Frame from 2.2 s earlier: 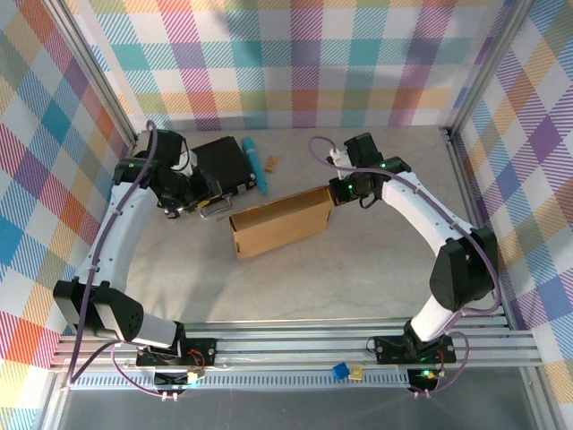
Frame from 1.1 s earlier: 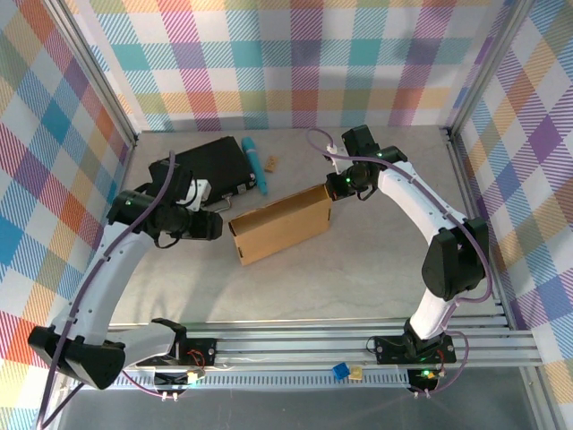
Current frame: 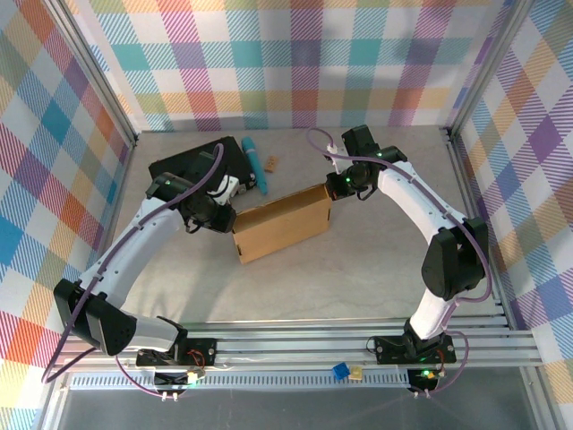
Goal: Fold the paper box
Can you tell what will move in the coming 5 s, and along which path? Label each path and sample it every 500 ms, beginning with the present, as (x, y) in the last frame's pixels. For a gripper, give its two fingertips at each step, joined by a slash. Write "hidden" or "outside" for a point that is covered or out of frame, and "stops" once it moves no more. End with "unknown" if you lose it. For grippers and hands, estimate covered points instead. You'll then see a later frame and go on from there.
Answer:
robot's left gripper: (218, 220)/(228, 223) (222, 218)/(227, 220) (226, 218)/(226, 218) (229, 219)/(229, 219) (230, 219)/(230, 219) (231, 219)/(231, 219) (232, 215)/(232, 215) (231, 216)/(231, 216) (227, 215)/(227, 215) (225, 215)/(225, 215) (214, 221)/(223, 214)

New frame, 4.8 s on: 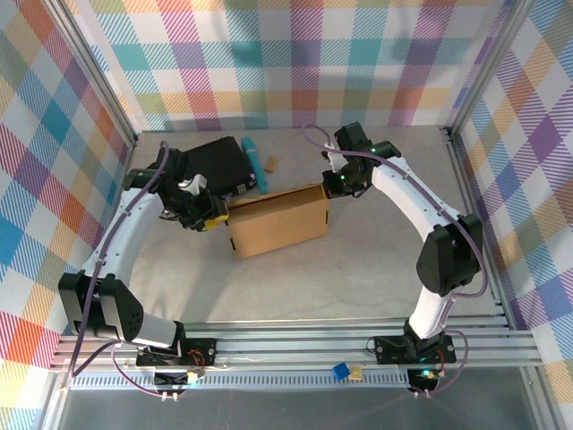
robot's left gripper: (218, 223)/(225, 218) (215, 214)/(225, 209) (211, 206)/(224, 203) (218, 207)/(225, 206) (222, 206)/(223, 206) (223, 206)/(223, 206) (224, 207)/(224, 207) (222, 207)/(222, 207) (224, 206)/(224, 206) (222, 207)/(222, 207) (220, 208)/(220, 208)

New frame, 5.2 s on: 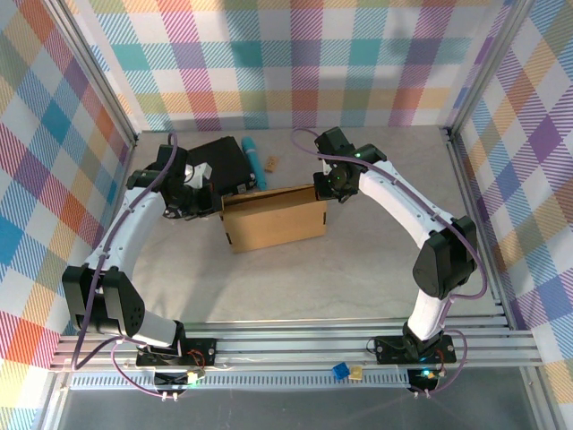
robot's left gripper: (220, 209)/(220, 209) (219, 210)/(219, 210) (218, 212)/(218, 212) (219, 215)/(219, 215) (216, 218)/(216, 218) (215, 218)/(215, 218) (221, 220)/(221, 220) (222, 220)/(222, 220) (222, 220)/(222, 220) (224, 221)/(224, 221) (227, 226)/(227, 226)
robot's right gripper: (327, 192)/(327, 192) (326, 192)/(326, 192) (326, 192)/(326, 192) (326, 194)/(326, 194) (323, 196)/(333, 194) (320, 191)/(338, 192) (319, 189)/(335, 201) (320, 177)/(325, 204) (315, 187)/(318, 209) (317, 187)/(319, 205) (318, 186)/(323, 210)

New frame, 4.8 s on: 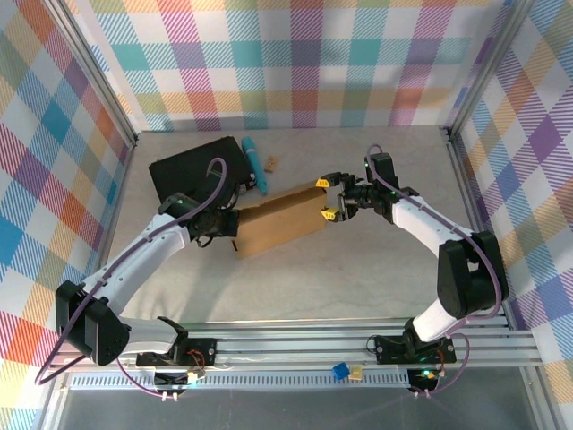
brown cardboard box: (279, 219) (280, 219) (280, 219) (279, 219) (279, 219) (278, 220) (278, 220) (278, 221) (280, 221) (286, 224) (299, 229)
robot's left gripper: (226, 225)/(226, 225) (227, 227)/(227, 227) (220, 228)/(230, 229) (220, 233)/(242, 231) (218, 239)/(231, 219) (223, 230)/(229, 213) (226, 227)/(228, 219) (227, 228)/(228, 226) (227, 227)/(227, 227) (235, 231)/(235, 231) (252, 263)/(252, 263)
robot's right gripper: (318, 186)/(322, 209) (318, 188)/(322, 208) (318, 191)/(321, 206) (318, 192)/(321, 206) (319, 193)/(321, 205) (319, 193)/(321, 205) (319, 195)/(322, 207) (319, 197)/(322, 207) (321, 197)/(324, 208) (329, 204)/(332, 211) (350, 243)/(354, 250)

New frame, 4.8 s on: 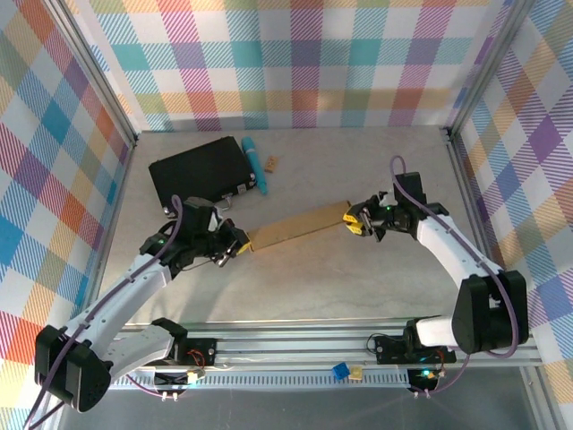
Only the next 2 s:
robot's left gripper: (249, 243)/(249, 243) (246, 266)/(254, 260) (164, 235)/(196, 214) (153, 245)/(187, 238) (169, 220)/(199, 213)
robot's right gripper: (345, 219)/(347, 224) (351, 245)/(360, 259) (408, 197)/(434, 221) (392, 225)/(423, 232) (373, 206)/(403, 204)

